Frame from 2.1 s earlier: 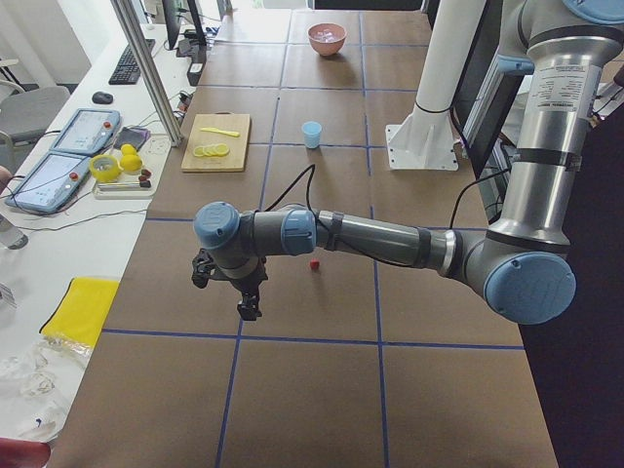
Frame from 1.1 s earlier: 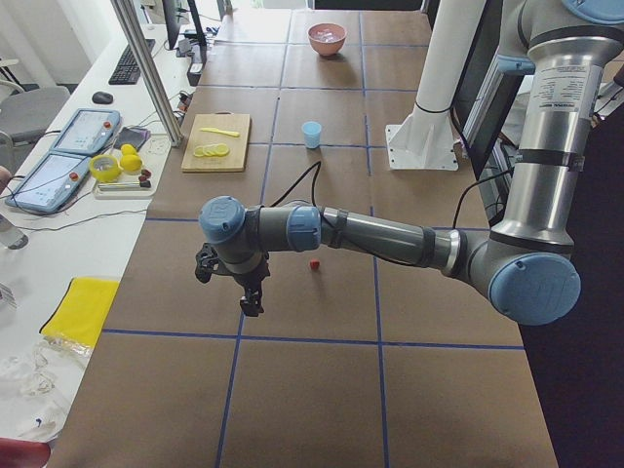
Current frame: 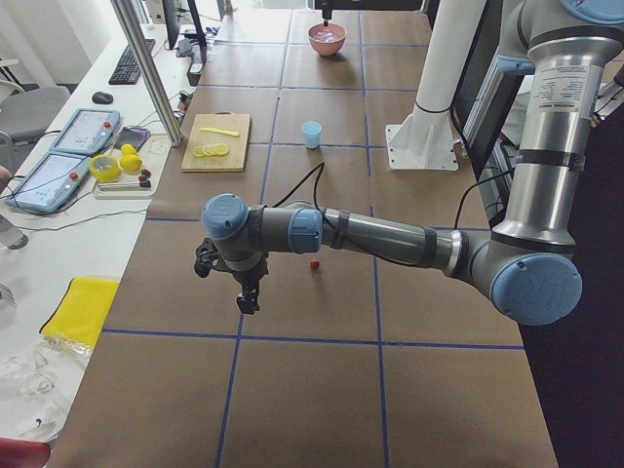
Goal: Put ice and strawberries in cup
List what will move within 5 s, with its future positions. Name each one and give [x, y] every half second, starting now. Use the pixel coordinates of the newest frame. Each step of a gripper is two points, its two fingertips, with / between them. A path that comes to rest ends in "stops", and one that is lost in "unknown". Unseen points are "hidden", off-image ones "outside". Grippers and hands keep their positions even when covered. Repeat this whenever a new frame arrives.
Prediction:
clear ice cube: [328, 37] [328, 37] [328, 37] [328, 37] [328, 37] [328, 37] [328, 37] [327, 37] [324, 34] [321, 32] [313, 60]
right gripper: [325, 26]/[328, 24] [325, 30]/[330, 27] [326, 34]/[332, 30] [326, 36]/[333, 32] [326, 37]/[332, 33] [326, 38]/[331, 35] [326, 38]/[331, 36] [326, 38]/[330, 36] [322, 35]/[326, 33] [319, 33]/[323, 31] [311, 61]/[316, 59]

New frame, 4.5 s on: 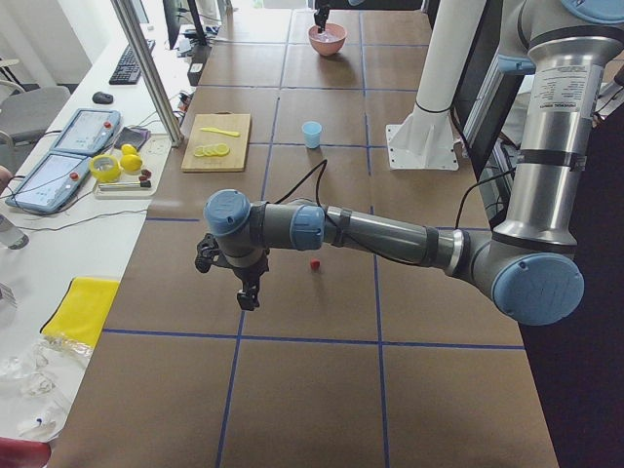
clear ice cube: [321, 32] [313, 62] [305, 91] hidden hidden hidden hidden hidden hidden hidden hidden
right gripper: [319, 33]/[323, 31] [311, 63]/[315, 61] [303, 92]/[308, 90] [304, 103]/[311, 100] [305, 115]/[313, 110] [306, 118]/[314, 112] [303, 86]/[309, 80] [301, 54]/[305, 49] [307, 38]/[310, 34] [318, 32]/[320, 29] [320, 34]/[322, 31]

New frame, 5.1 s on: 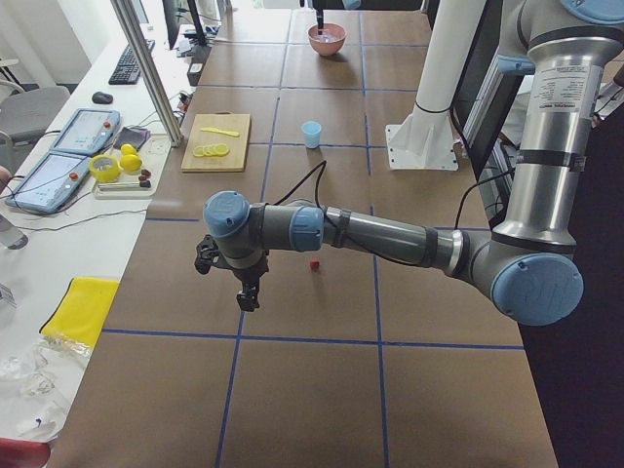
clear ice cube: [322, 38] [322, 38] [322, 38] [322, 38] [322, 38] [319, 42] [314, 50] [313, 67] [315, 92] [318, 118] hidden
right gripper: [320, 34]/[322, 31] [321, 38]/[323, 35] [321, 38]/[323, 35] [321, 38]/[323, 36] [321, 38]/[323, 36] [318, 41]/[321, 40] [313, 51]/[316, 49] [311, 68]/[315, 66] [313, 93]/[317, 91] [316, 119]/[320, 117] [313, 122]/[318, 119]

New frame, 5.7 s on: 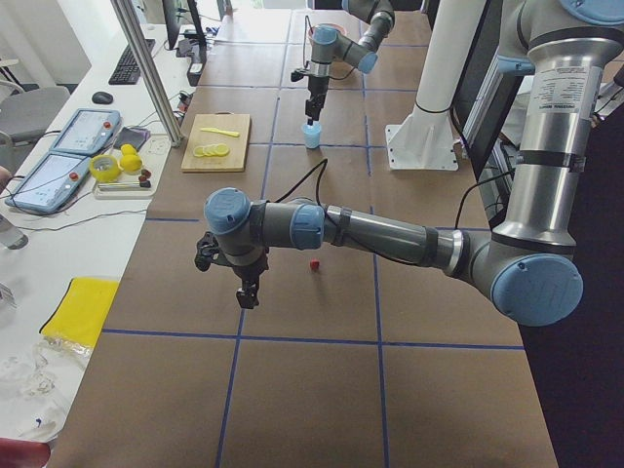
right gripper: [309, 125]/[316, 120] [303, 106]/[312, 102] [298, 88]/[307, 84] [306, 57]/[312, 54] [317, 33]/[319, 29] [323, 30]/[326, 26] [326, 30]/[329, 27] [326, 32]/[329, 30] stops

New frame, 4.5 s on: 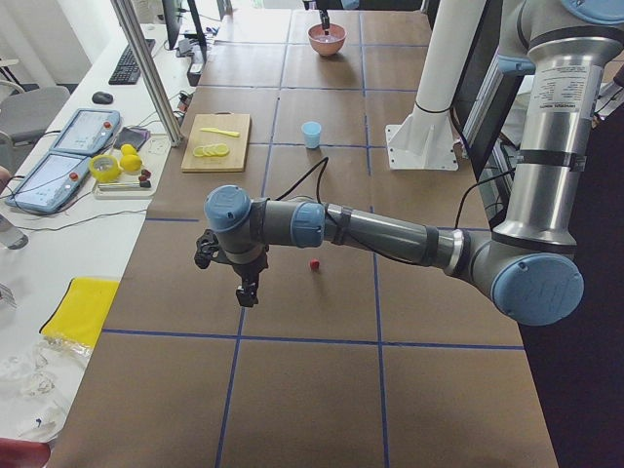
left gripper: [245, 306]/[256, 301] [245, 306]/[256, 301] [245, 306]/[256, 301] [246, 305]/[257, 300] [247, 304]/[258, 299] [248, 306]/[259, 300] [252, 303]/[262, 297] [257, 297]/[266, 291] [262, 284]/[271, 279] [268, 272]/[277, 267] [278, 266]/[286, 261]
right gripper: [325, 35]/[328, 32] [325, 35]/[327, 33] [325, 35]/[327, 33] [316, 34]/[318, 32] [305, 33]/[307, 31] [298, 59]/[302, 57] [303, 94]/[307, 91] [306, 120]/[311, 117] [301, 112]/[309, 108] [296, 104]/[307, 99] [292, 88]/[304, 84]

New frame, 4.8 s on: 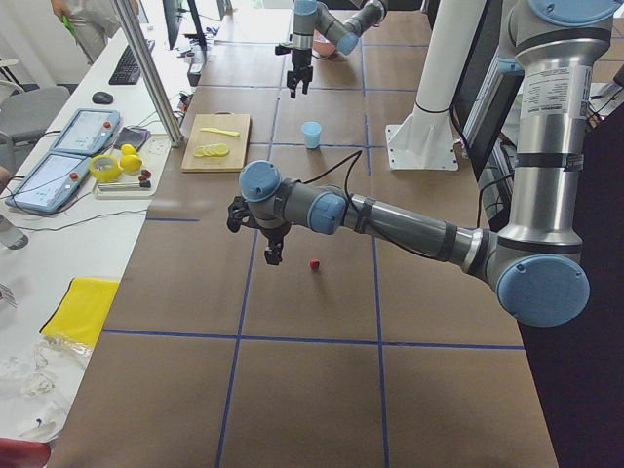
left gripper: [271, 264]/[280, 259] [290, 269]/[297, 263] [304, 273]/[309, 266] [307, 274]/[312, 266] [310, 276]/[314, 266] [310, 275]/[315, 266] [309, 275]/[316, 266] [310, 269]/[316, 263] [311, 242]/[316, 237] [310, 183]/[315, 179] [309, 131]/[313, 127]
right gripper: [293, 98]/[305, 94] [291, 71]/[303, 68] [290, 53]/[301, 50] [290, 53]/[301, 50] [290, 53]/[301, 50] [290, 53]/[301, 50] [290, 53]/[301, 50] [290, 52]/[301, 49] [291, 49]/[302, 46] [293, 43]/[303, 40] [295, 38]/[304, 34]

